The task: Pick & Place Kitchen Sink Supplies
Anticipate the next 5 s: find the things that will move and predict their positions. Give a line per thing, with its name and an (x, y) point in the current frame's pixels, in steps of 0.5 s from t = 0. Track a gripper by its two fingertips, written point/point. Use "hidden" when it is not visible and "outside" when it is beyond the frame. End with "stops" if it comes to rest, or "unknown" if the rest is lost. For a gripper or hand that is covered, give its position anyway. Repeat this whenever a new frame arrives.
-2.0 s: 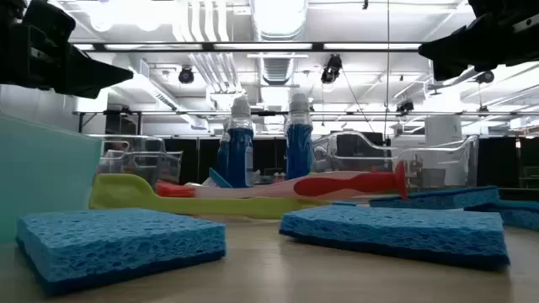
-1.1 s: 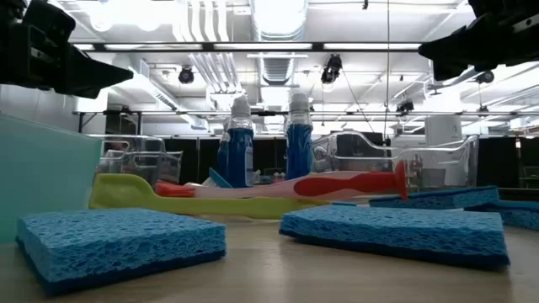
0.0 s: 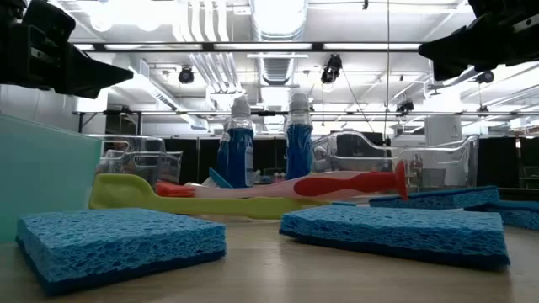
blue dish soap bottle: (299, 146) (299, 146) (299, 146) (299, 146) (299, 146) (299, 146) (299, 146) (300, 139) (298, 108) (321, 98) (361, 104)
robot's right gripper: (419, 51)/(419, 51) (418, 43)/(418, 43) (402, 10)/(402, 10) (337, 35)/(337, 44) (290, 57)/(297, 67) (287, 96)/(295, 105) (286, 103)/(293, 110) (288, 105)/(292, 108) (283, 64)/(288, 70) (319, 34)/(324, 41) (363, 54)/(371, 58)

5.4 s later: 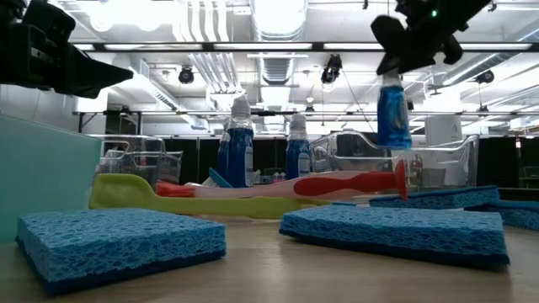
blue dish soap bottle: (392, 108) (407, 135) (417, 151) (418, 153) stops
robot's right gripper: (379, 74)/(389, 76) (395, 101)/(406, 101) (407, 118)/(419, 119) (407, 119)/(420, 120) (406, 125)/(419, 125) (399, 119)/(412, 118) (390, 101)/(405, 99) (366, 84)/(379, 84) (317, 78)/(323, 83) (299, 102)/(312, 106) (293, 106)/(307, 110)

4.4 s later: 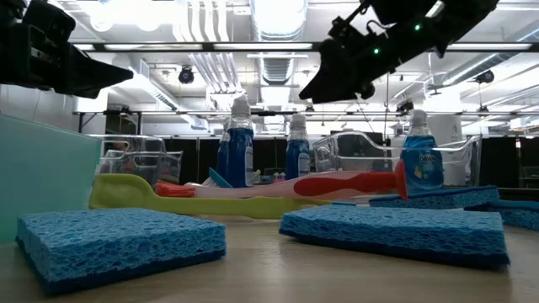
blue dish soap bottle: (298, 154) (298, 154) (298, 154) (298, 154) (299, 154) (299, 153) (300, 153) (298, 154) (298, 154) (293, 145) (287, 136)
robot's right gripper: (300, 98)/(312, 102) (297, 107)/(311, 110) (290, 121)/(303, 123) (289, 120)/(298, 122) (275, 92)/(276, 92) (279, 109)/(284, 110) (279, 113)/(291, 116) (280, 109)/(294, 111) (282, 117)/(296, 121) (284, 125)/(291, 127) (280, 98)/(287, 101)

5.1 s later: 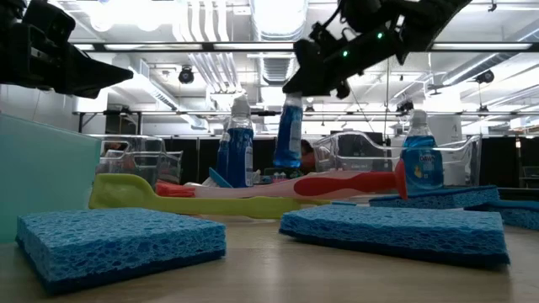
blue dish soap bottle: (290, 128) (319, 85) (349, 101) (355, 142) (347, 153) stops
robot's right gripper: (283, 90)/(290, 93) (316, 46)/(321, 52) (339, 66)/(346, 71) (339, 113)/(348, 114) (331, 125)/(342, 125) (330, 125)/(341, 126) (328, 111)/(342, 113) (290, 44)/(296, 58) (253, 70)/(263, 82) (234, 83)/(250, 94) (229, 106)/(245, 114)

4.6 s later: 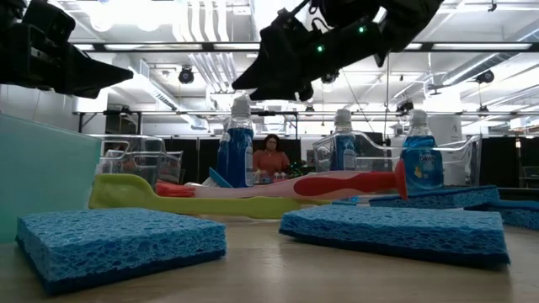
blue dish soap bottle: (241, 146) (241, 146) (241, 146) (241, 145) (241, 136) (266, 89) (320, 66) (351, 72) (383, 95) (396, 126) (393, 140)
robot's right gripper: (234, 86)/(250, 96) (226, 107)/(242, 114) (224, 106)/(240, 114) (229, 108)/(236, 112) (231, 95)/(238, 99) (261, 42)/(267, 50) (309, 24)/(313, 32) (340, 31)/(346, 37) (373, 49)/(380, 53) (391, 85)/(401, 89) (389, 98)/(400, 102)

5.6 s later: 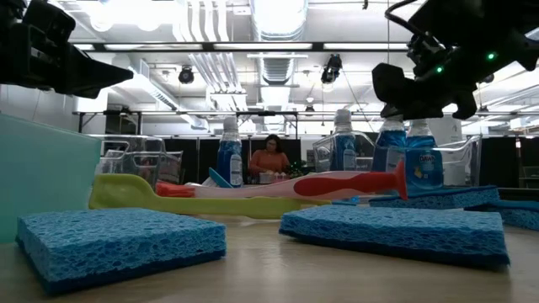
blue dish soap bottle: (230, 156) (230, 156) (230, 156) (230, 156) (230, 156) (230, 156) (230, 156) (230, 156) (231, 157) (238, 145) (247, 128)
robot's right gripper: (382, 115)/(394, 117) (380, 117)/(393, 120) (364, 102)/(384, 106) (324, 49)/(331, 60) (309, 45)/(313, 62) (257, 87)/(269, 98) (226, 115)/(246, 122) (218, 128)/(237, 132) (224, 127)/(232, 129) (228, 115)/(234, 116) (246, 70)/(252, 74)

